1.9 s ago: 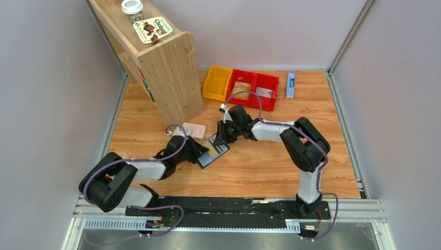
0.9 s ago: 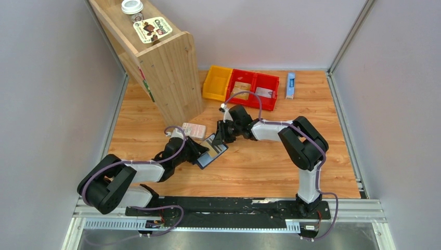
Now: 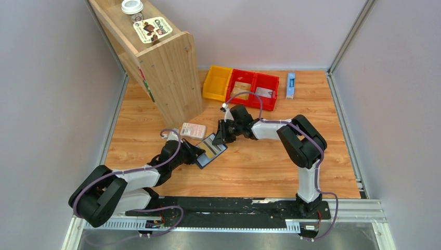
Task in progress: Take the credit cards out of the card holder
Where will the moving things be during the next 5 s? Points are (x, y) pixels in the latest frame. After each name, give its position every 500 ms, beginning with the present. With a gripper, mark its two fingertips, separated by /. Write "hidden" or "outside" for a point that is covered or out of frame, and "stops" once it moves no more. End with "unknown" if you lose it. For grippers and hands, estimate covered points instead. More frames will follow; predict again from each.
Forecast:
gold credit card: (207, 150) (206, 151) (206, 151) (205, 151) (205, 151) (205, 151) (205, 151) (201, 151) (197, 137) hidden hidden
robot's left gripper: (204, 151)/(204, 151) (201, 155)/(204, 152) (202, 154)/(203, 152) (198, 153)/(198, 153) (199, 154)/(202, 151) (201, 153)/(202, 152) (202, 151)/(202, 151) (196, 151)/(196, 151) (195, 137)/(195, 137) (199, 135)/(199, 135) (206, 134)/(206, 134)
robot's right gripper: (213, 143)/(215, 143) (213, 143)/(215, 143) (213, 143)/(215, 143) (213, 143)/(215, 143) (213, 143)/(215, 143) (213, 143)/(215, 143) (213, 143)/(215, 143) (213, 143)/(216, 143) (214, 133)/(227, 135) (213, 114)/(227, 118) (208, 120)/(220, 125)

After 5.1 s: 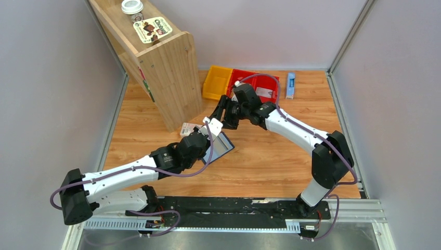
gold credit card: hidden hidden (223, 114) (241, 88) stops
robot's left gripper: (207, 134)/(207, 134) (209, 134)/(209, 134) (195, 132)/(207, 136) (187, 142)/(198, 141) (185, 146)/(196, 144) (187, 148)/(198, 145) (197, 149)/(206, 147) (201, 155)/(208, 153) (202, 154)/(209, 152) (207, 151)/(214, 149) (207, 150)/(215, 148)
robot's right gripper: (208, 121)/(218, 126) (211, 124)/(212, 124) (227, 107)/(227, 107) (247, 82)/(247, 82) (240, 82)/(241, 82) (240, 73)/(251, 76) (227, 101)/(235, 100) (223, 136)/(229, 134) (221, 147)/(228, 144) stops

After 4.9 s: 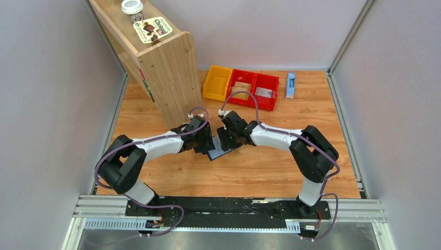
robot's left gripper: (208, 150)/(215, 148) (208, 149)/(214, 147) (204, 150)/(210, 147) (202, 151)/(208, 149) (203, 151)/(208, 149) (204, 151)/(209, 149) (203, 151)/(208, 149) (194, 154)/(200, 151) (194, 150)/(200, 147) (200, 147)/(205, 144) (209, 147)/(214, 144)
robot's right gripper: (222, 149)/(231, 145) (215, 153)/(222, 150) (215, 147)/(225, 143) (220, 144)/(232, 139) (218, 146)/(230, 141) (213, 148)/(223, 143) (206, 149)/(216, 145) (204, 151)/(212, 149) (208, 150)/(209, 150) (217, 135)/(219, 135) (224, 141)/(226, 141)

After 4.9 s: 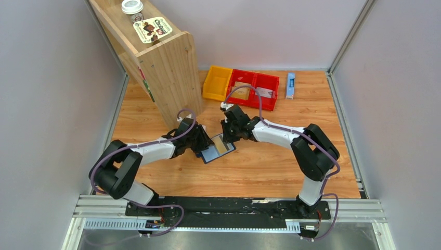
robot's left gripper: (209, 147)/(214, 143) (214, 146)/(219, 142) (215, 145)/(218, 143) (217, 144)/(218, 143) (218, 144)/(222, 142) (218, 144)/(218, 144) (214, 149)/(214, 149) stops

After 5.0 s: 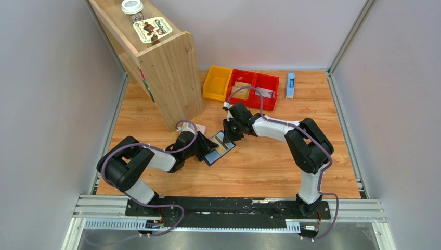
robot's left gripper: (214, 147)/(217, 145) (213, 148)/(214, 148) (212, 146)/(213, 146) (212, 146)/(212, 146) (210, 148)/(210, 148) (209, 150)/(209, 150) (209, 150)/(209, 150) (208, 150)/(210, 148) (209, 149)/(211, 147) (209, 149)/(213, 144) (211, 148)/(211, 148)

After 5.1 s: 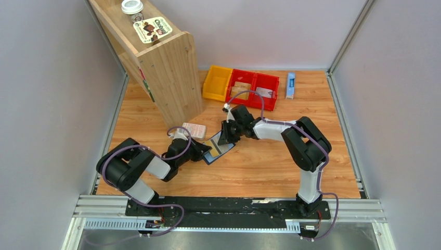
gold credit card: (213, 148) (207, 145) hidden hidden hidden (223, 117) (243, 100) (239, 90) stops
robot's left gripper: (211, 147)/(211, 147) (207, 146)/(207, 146) (198, 135)/(198, 135) (206, 129)/(206, 129) (216, 126)/(216, 126) (213, 126)/(219, 131) (182, 131)/(198, 133) (176, 149)/(191, 147) (176, 151)/(191, 149) (189, 145)/(202, 142) (203, 147)/(211, 145)
robot's right gripper: (219, 144)/(220, 144) (218, 143)/(221, 143) (219, 118)/(234, 121) (216, 112)/(229, 119) (213, 121)/(219, 125) (223, 120)/(223, 120) (246, 98)/(246, 98) (237, 86)/(238, 86) (238, 83)/(249, 85) (231, 97)/(244, 96) (229, 137)/(238, 135)

